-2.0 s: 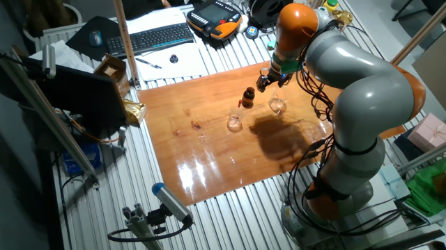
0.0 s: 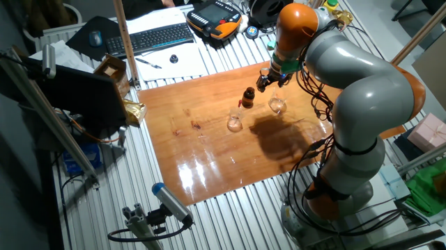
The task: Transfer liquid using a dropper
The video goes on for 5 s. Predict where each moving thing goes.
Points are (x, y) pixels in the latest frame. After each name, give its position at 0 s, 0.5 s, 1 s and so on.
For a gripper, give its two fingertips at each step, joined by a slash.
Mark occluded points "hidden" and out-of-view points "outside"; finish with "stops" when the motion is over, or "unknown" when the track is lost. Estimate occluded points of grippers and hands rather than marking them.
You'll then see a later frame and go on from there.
gripper: (260, 90)/(278, 86) (260, 90)/(278, 86) (260, 90)/(278, 86) (263, 91)/(274, 87) (268, 91)/(271, 89) (269, 90)/(269, 90) (269, 90)/(269, 90) (269, 90)/(269, 90) (267, 90)/(267, 90) (254, 84)/(254, 84) (245, 88)/(246, 87)

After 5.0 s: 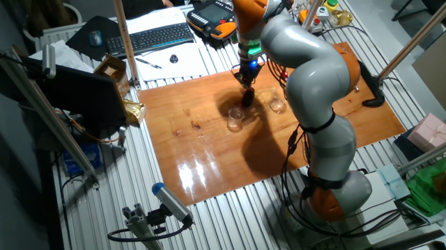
gripper: (245, 87)/(246, 87) (239, 92)/(245, 89) (237, 98)/(243, 95) (235, 103)/(241, 100) (234, 104)/(241, 101) (235, 104)/(240, 102) (235, 104)/(239, 103) stops

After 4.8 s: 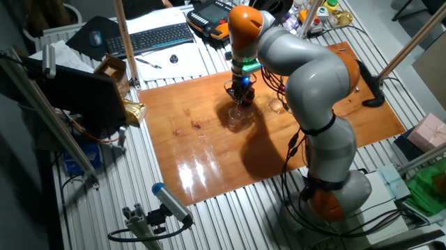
glass dropper with red bulb: (238, 112) (239, 108) (244, 99) (247, 94) (249, 90) (251, 87) (251, 86) (251, 86) (251, 87) (250, 89) (249, 92)
gripper: (237, 102)/(237, 102) (239, 98)/(240, 97) (245, 88)/(245, 88) (249, 82)/(250, 82) (251, 78)/(252, 78) (254, 76)/(254, 76) (255, 75)/(255, 75) (254, 75)/(255, 75) (254, 76)/(254, 76) (252, 78)/(253, 78) (251, 83)/(251, 83)

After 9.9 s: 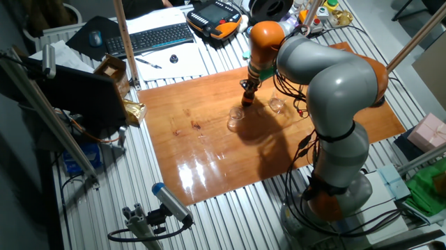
glass dropper with red bulb: (247, 97) (247, 97) (247, 97) (247, 97) (247, 96) (248, 96) (249, 95) (252, 92) (255, 90) (257, 90) (260, 89)
gripper: (248, 90)/(252, 88) (249, 91)/(253, 89) (249, 91)/(253, 89) (249, 92)/(252, 90) (250, 91)/(251, 91) (250, 91)/(251, 90) (251, 89)/(253, 88) (254, 84)/(255, 83) (257, 81)/(259, 80) (260, 79)/(262, 78) (264, 80)/(266, 78)

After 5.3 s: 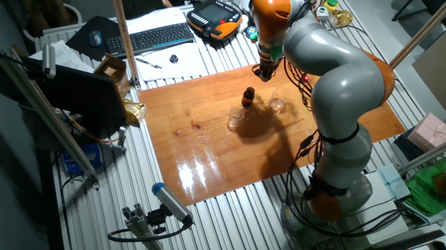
glass dropper with red bulb: (261, 89) (261, 89) (261, 89) (263, 89) (269, 88) (275, 88) (275, 91) (276, 93) (275, 97) (275, 99) (274, 101)
gripper: (264, 80)/(266, 78) (264, 80)/(266, 79) (264, 80)/(266, 79) (264, 80)/(266, 79) (272, 77)/(273, 76) (281, 78)/(282, 77) (280, 80)/(282, 79) (278, 83)/(279, 82) (276, 87)/(278, 86) (276, 90)/(277, 89) (275, 93)/(277, 92)

